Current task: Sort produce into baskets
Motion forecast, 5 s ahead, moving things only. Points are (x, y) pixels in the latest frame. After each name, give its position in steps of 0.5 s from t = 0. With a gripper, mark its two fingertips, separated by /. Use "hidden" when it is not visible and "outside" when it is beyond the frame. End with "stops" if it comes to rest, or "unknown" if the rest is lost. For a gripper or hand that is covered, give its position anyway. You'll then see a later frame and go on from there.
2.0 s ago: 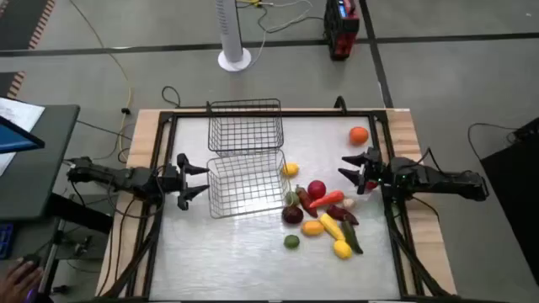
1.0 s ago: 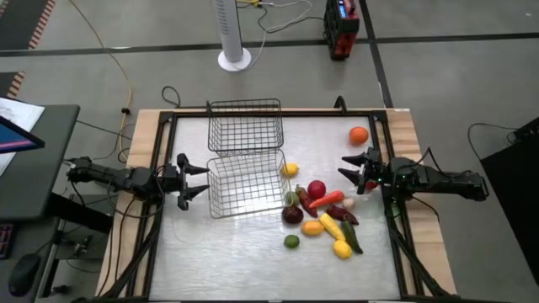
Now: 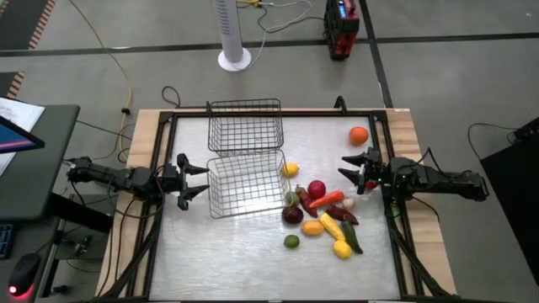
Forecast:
robot's left gripper: (208, 171)/(209, 186) (208, 171)/(209, 186) (208, 171)/(209, 186) (208, 171)/(209, 186) (204, 162)/(205, 173) (203, 162)/(202, 172) (218, 171)/(218, 184) (257, 185)/(258, 202) (282, 222)/(280, 239) (289, 228)/(288, 243) (299, 236)/(297, 251)
robot's right gripper: (338, 169)/(342, 158) (338, 169)/(342, 158) (338, 169)/(342, 158) (338, 169)/(342, 158) (338, 169)/(342, 158) (338, 169)/(342, 156) (338, 166)/(342, 154) (361, 146)/(362, 132) (336, 155)/(337, 139) stops

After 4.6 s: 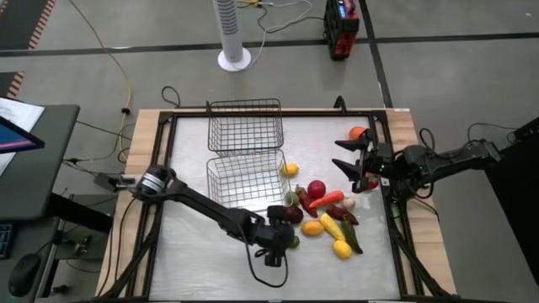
green lime: (291, 242) hidden hidden hidden hidden (290, 212) hidden hidden (273, 177) stops
robot's left gripper: (291, 228)/(290, 244) (299, 235)/(296, 251) (298, 234)/(296, 249) (295, 236)/(293, 247) (295, 213)/(294, 224) (289, 200)/(289, 213) (267, 176)/(269, 189) (290, 194)/(291, 211) (313, 227)/(310, 244) (316, 223)/(313, 239) (311, 222)/(308, 237)

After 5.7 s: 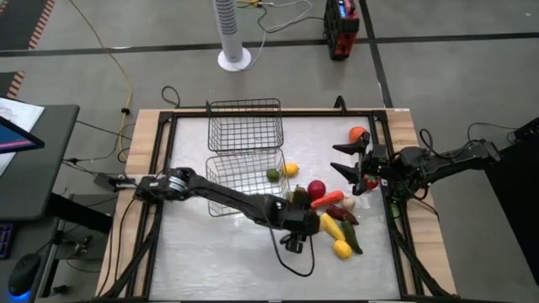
yellow-orange mango: (314, 223) (289, 197) (265, 176) (238, 173) (225, 185) stops
robot's left gripper: (312, 217)/(310, 229) (281, 184)/(281, 197) (260, 172)/(260, 186) (278, 186)/(276, 204) (302, 213)/(296, 231) (304, 226)/(298, 243) (304, 218)/(296, 233) (300, 213)/(290, 225) (296, 209)/(286, 221) stops

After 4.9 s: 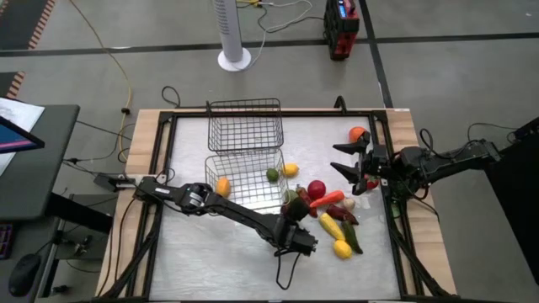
robot's left gripper: (294, 211)/(288, 218) (297, 213)/(292, 220) (299, 210)/(293, 222) (295, 203)/(287, 219) (294, 204)/(287, 216) (305, 203)/(298, 216) (301, 185)/(297, 201) (264, 172)/(262, 187) (261, 167)/(262, 185) (269, 173)/(271, 193) (294, 192)/(293, 213)

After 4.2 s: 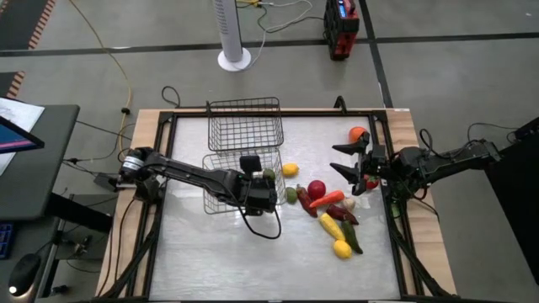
orange carrot: (328, 199) (328, 199) (328, 199) (328, 199) (328, 199) (329, 200) (331, 202) (333, 204) (334, 205) (336, 200) (328, 187)
robot's left gripper: (261, 170)/(262, 190) (287, 181)/(288, 203) (295, 195)/(293, 216) (303, 199)/(300, 219) (313, 199)/(310, 218) (314, 199)/(311, 217) (315, 200)/(315, 210) (312, 202)/(312, 209) (313, 205)/(313, 205) (316, 200)/(316, 200) (305, 184)/(305, 184)

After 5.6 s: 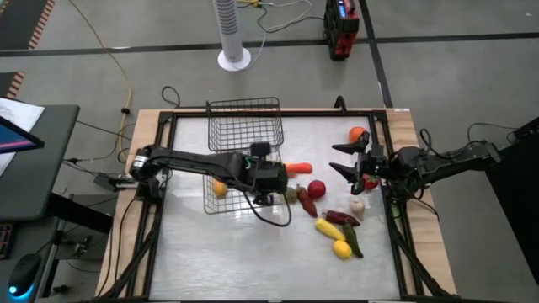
orange carrot: (296, 167) (257, 123) (233, 136) stops
robot's left gripper: (272, 168)/(272, 168) (237, 135)/(238, 135) (226, 129)/(232, 138) (264, 161)/(267, 173) (290, 183)/(290, 196) (310, 202)/(308, 215) (323, 220)/(321, 232) (327, 222)/(325, 235) (332, 226)/(330, 239) (329, 227)/(326, 239) (328, 220)/(325, 232)

